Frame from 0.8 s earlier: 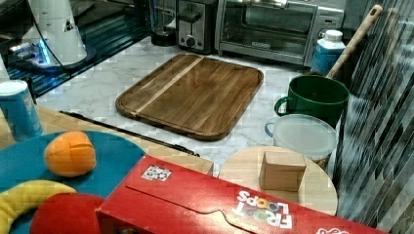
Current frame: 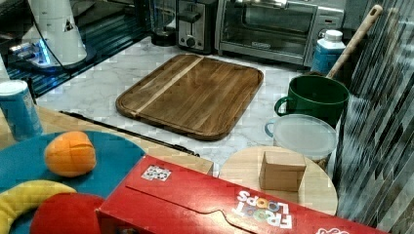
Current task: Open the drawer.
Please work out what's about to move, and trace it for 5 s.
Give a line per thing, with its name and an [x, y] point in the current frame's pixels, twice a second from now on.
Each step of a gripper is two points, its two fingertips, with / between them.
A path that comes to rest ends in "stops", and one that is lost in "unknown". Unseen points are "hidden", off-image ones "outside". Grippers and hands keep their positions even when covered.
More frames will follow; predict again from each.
wooden drawer with black handle: [97, 171] [97, 171] [97, 171] [97, 171] [97, 171] [97, 171] [97, 171] [97, 171] [97, 171] [116, 154] [134, 138]
black robot gripper: outside [182, 31]/[211, 19] [161, 56]/[193, 43] [136, 87]/[170, 73] [127, 112]/[161, 95] [136, 125]/[166, 108] [135, 134]/[163, 117] [129, 134]/[158, 121] [122, 134]/[153, 124] [146, 122]/[174, 114] [170, 109]/[196, 103]

